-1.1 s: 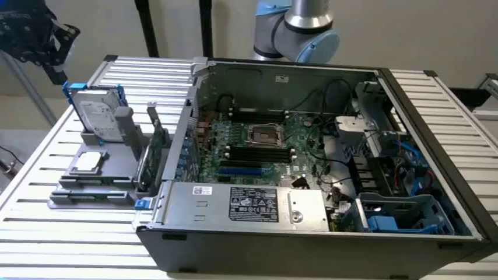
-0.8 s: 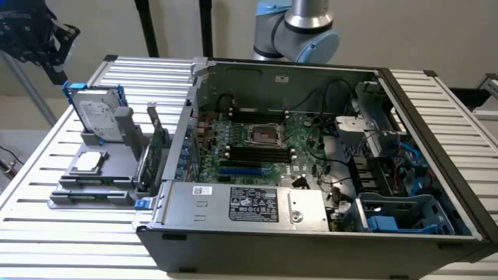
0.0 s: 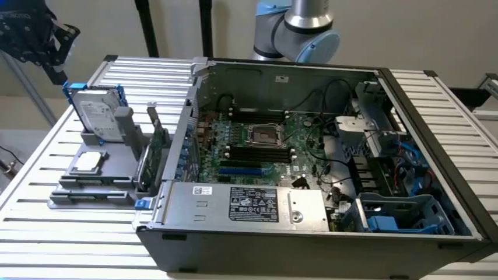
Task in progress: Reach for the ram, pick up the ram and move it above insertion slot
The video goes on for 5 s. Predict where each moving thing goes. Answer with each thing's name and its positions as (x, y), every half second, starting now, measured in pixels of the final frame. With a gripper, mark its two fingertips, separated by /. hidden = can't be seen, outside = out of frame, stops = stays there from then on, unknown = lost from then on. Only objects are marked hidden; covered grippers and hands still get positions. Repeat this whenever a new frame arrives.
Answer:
robot gripper: (59, 85)/(63, 82) (58, 90)/(62, 88) (57, 96)/(62, 93) (57, 101)/(61, 99) (57, 107)/(62, 105) (60, 114)/(65, 112) (63, 122)/(68, 119) (65, 131)/(69, 128) (65, 138)/(70, 135) (65, 143)/(70, 140) (65, 144)/(70, 141)

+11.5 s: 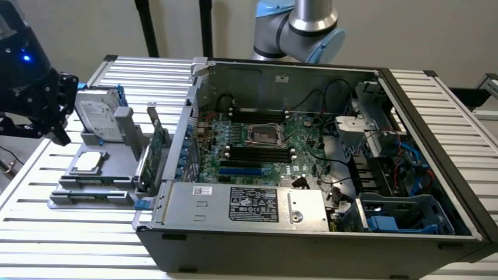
robot gripper: (64, 145)/(68, 142) (64, 145)/(68, 142) (64, 145)/(68, 142) (62, 147)/(68, 141) (60, 150)/(70, 140) (59, 153)/(71, 139) (60, 157)/(73, 141) (63, 161)/(76, 145) (66, 165)/(79, 149) (69, 168)/(80, 152) (72, 171)/(82, 155)

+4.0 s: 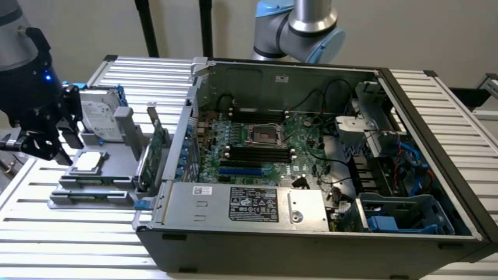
robot gripper: (66, 165)/(79, 149) (69, 168)/(80, 152) (72, 171)/(82, 155) (74, 175)/(84, 159) (76, 179)/(85, 163) (78, 183)/(86, 166) (80, 186)/(88, 170) (82, 189)/(90, 173) (84, 193)/(92, 177) (86, 196)/(93, 180) (88, 198)/(94, 182)

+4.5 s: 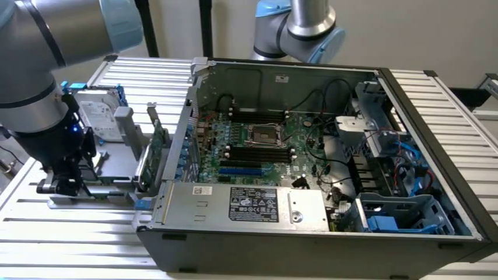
robot gripper: (86, 196)/(93, 180) (88, 198)/(94, 182) (89, 200)/(96, 184) (91, 201)/(97, 186) (92, 203)/(98, 188) (93, 202)/(98, 189) (93, 200)/(97, 191) stops

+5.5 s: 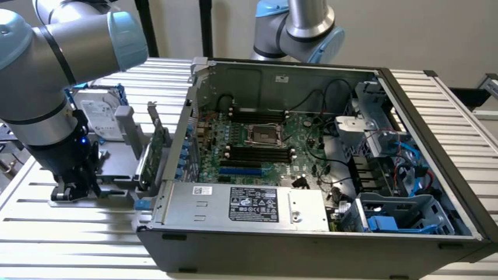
green RAM stick: (92, 194) (92, 194) (91, 193) (91, 192) (89, 190) (86, 185) (82, 179) (79, 172) (79, 164) (80, 154) (82, 145)
robot gripper: (95, 195)/(96, 193) (95, 195)/(96, 193) (95, 195)/(95, 193) (94, 194)/(95, 192) (92, 191)/(93, 189) (88, 186)/(90, 184) (85, 180)/(87, 178) (82, 173)/(83, 171) (82, 164)/(84, 162) (84, 155)/(86, 153) (86, 146)/(88, 143)

